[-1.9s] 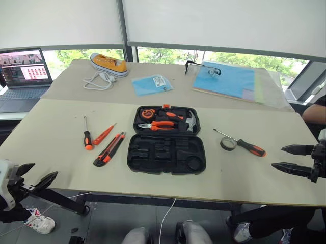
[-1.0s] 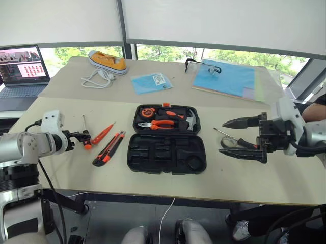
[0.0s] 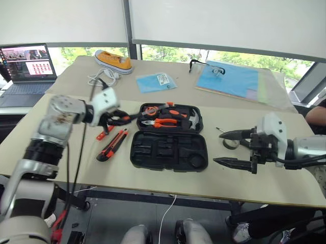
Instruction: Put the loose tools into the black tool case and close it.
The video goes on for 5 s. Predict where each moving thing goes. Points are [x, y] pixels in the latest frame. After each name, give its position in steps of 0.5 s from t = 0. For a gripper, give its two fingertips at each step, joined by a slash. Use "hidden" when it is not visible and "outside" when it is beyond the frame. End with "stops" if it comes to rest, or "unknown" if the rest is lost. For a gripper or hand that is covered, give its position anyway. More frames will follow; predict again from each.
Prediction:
black and orange flathead screwdriver: [131, 116] [160, 135] [162, 135] [164, 136] [165, 136] [163, 136] [162, 136] [161, 135] [162, 136] [156, 136] [159, 135]
black and orange Phillips screwdriver: [244, 142] [246, 142] [247, 143] [248, 143] [248, 143] [245, 142] [244, 141] [242, 140] [244, 140] [220, 127] [183, 135]
roll of black tape: [231, 143] [232, 143] [233, 143] [234, 144] [234, 143] [232, 142] [231, 142] [230, 140] [231, 141] [226, 138] [228, 139]
left gripper: [127, 115]/[130, 120] [152, 133]/[152, 137] [156, 133]/[155, 137] [159, 133]/[158, 137] [161, 132]/[159, 136] [132, 118]/[130, 135] [126, 132]/[120, 155] [133, 138]/[127, 161] [135, 137]/[131, 160] [133, 136]/[131, 160] [131, 135]/[130, 158]
right gripper: [219, 136]/[213, 160] [222, 137]/[213, 159] [223, 138]/[213, 159] [223, 139]/[213, 159] [226, 140]/[216, 160] [245, 141]/[231, 157] [256, 141]/[239, 155] [253, 138]/[238, 150] [251, 141]/[243, 148] [222, 127]/[220, 133] [190, 132]/[189, 140]

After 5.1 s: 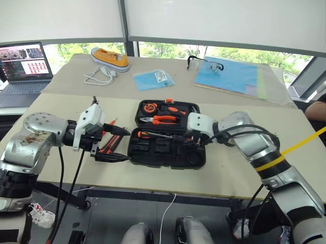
orange voltage tester pen: [105, 130] [102, 131] [102, 131] [103, 131] [103, 131] [102, 131] [103, 132] [101, 132] [102, 131] [105, 131] [114, 129]
left gripper: [130, 134]/[130, 158] [132, 134]/[132, 158] [134, 132]/[134, 155] [132, 130]/[133, 154] [133, 130]/[133, 154] [134, 130]/[134, 153] [135, 130]/[135, 153] [108, 136]/[119, 152] [97, 138]/[108, 149] [98, 134]/[106, 140] [106, 131]/[110, 134]
right gripper: [183, 135]/[182, 142] [183, 137]/[182, 145] [181, 136]/[180, 147] [182, 139]/[181, 145] [182, 139]/[181, 145] [174, 136]/[171, 142] [176, 141]/[174, 144] [181, 126]/[177, 134] [187, 132]/[181, 148] [192, 135]/[183, 154] [199, 136]/[188, 158]

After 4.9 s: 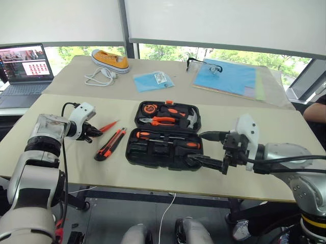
black tool case: [165, 136] [169, 136] [168, 136] [168, 136] [170, 136] [169, 136] [169, 136] [169, 136] [167, 136] [171, 136] [172, 136]
black and orange flathead screwdriver: [159, 137] [164, 136] [163, 136] [163, 136] [165, 136] [165, 136] [165, 136] [165, 136] [161, 136] [166, 136] [166, 136]
orange voltage tester pen: [105, 129] [150, 132] [154, 142] [155, 145] [155, 145] [155, 144] [155, 144] [155, 145] [152, 145] [157, 144] [157, 144]
orange and black utility knife: [111, 145] [114, 143] [113, 144] [112, 144] [114, 143] [114, 143] [114, 143] [114, 143] [111, 145] [117, 142] [118, 142]
left gripper: [99, 132]/[103, 134] [137, 130]/[138, 136] [144, 140]/[144, 145] [145, 140]/[144, 149] [152, 129]/[150, 137] [155, 134]/[153, 141] [156, 140]/[154, 144] [158, 145]/[157, 149] [134, 132]/[136, 139] [91, 143]/[105, 155] [102, 150]/[113, 155]
right gripper: [199, 135]/[187, 157] [200, 141]/[191, 163] [201, 143]/[191, 165] [202, 143]/[190, 164] [202, 142]/[190, 163] [201, 143]/[190, 164] [200, 143]/[189, 164] [201, 143]/[189, 164] [196, 140]/[186, 162] [186, 140]/[180, 161] [183, 142]/[177, 164]

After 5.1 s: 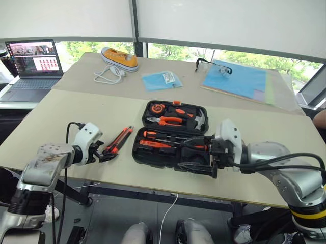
orange and black utility knife: [118, 142] [122, 125] [157, 155] [163, 157] stops
roll of black tape: hidden hidden hidden [236, 143] [237, 143] hidden [235, 143] [235, 142] [226, 145] [204, 155] [198, 159]
left gripper: [107, 150]/[117, 155] [111, 129]/[118, 136] [140, 143]/[138, 157] [147, 145]/[145, 157] [152, 139]/[149, 150] [153, 148]/[151, 153] [155, 133]/[152, 148] [159, 129]/[157, 152] [157, 136]/[156, 159] [154, 141]/[153, 166] [152, 140]/[152, 164]
right gripper: [183, 142]/[177, 164] [190, 146]/[183, 168] [196, 148]/[187, 171] [202, 147]/[191, 168] [203, 146]/[191, 167] [206, 145]/[194, 165] [227, 143]/[213, 160] [238, 138]/[224, 149] [222, 145]/[215, 152] [200, 156]/[195, 162] [196, 154]/[192, 168]

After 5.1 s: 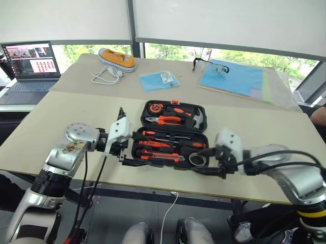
black tool case: [171, 135] [172, 136] [172, 141] [174, 147] [173, 147] [173, 147] [172, 146] [175, 126] [175, 128] [174, 144] [177, 145]
black and orange flathead screwdriver: [165, 136] [166, 136] [165, 141] [165, 148] [165, 148] [164, 148] [164, 148] [166, 135] [165, 133] hidden hidden
black and orange Phillips screwdriver: [182, 143] [183, 143] [183, 149] [184, 156] [184, 155] [183, 155] [183, 155] [185, 140] [182, 140] hidden hidden
orange voltage tester pen: [156, 144] [157, 144] [157, 151] [157, 159] [156, 159] [156, 159] [155, 159] [159, 144] [156, 140] hidden hidden
orange and black utility knife: [161, 156] [163, 157] [163, 164] [165, 173] [164, 173] [164, 173] [163, 172] [167, 156] [161, 151] hidden hidden
roll of black tape: [198, 160] [199, 160] [200, 166] [203, 174] [203, 174] [202, 173] [202, 173] [203, 156] [198, 156] hidden hidden
left gripper: [151, 139]/[151, 163] [122, 133]/[121, 135] [133, 142]/[132, 145] [134, 155]/[133, 158] [136, 146]/[135, 149] [138, 133]/[137, 136] [141, 120]/[140, 123] [141, 104]/[140, 107] [139, 108]/[138, 111] [92, 114]/[105, 125] [147, 117]/[147, 119]
right gripper: [196, 154]/[192, 169] [215, 141]/[215, 143] [212, 151]/[212, 153] [215, 162]/[215, 164] [212, 152]/[213, 155] [209, 138]/[210, 141] [205, 123]/[206, 126] [209, 106]/[210, 111] [215, 118]/[215, 121] [226, 163]/[220, 176] [200, 173]/[200, 175]

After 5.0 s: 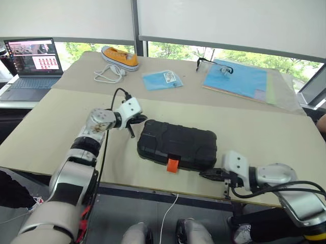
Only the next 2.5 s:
black tool case: [177, 145] [191, 142] [192, 143] [191, 143] [190, 143] [188, 141]
left gripper: [147, 117]/[147, 119] [152, 136]/[152, 139] [170, 131]/[169, 133] [174, 139]/[173, 142] [178, 141]/[177, 144] [178, 141]/[177, 144]
right gripper: [200, 173]/[200, 175] [220, 148]/[220, 150] [221, 155]/[222, 157] [211, 158]/[212, 160] [204, 159]/[204, 162] [205, 153]/[205, 155]

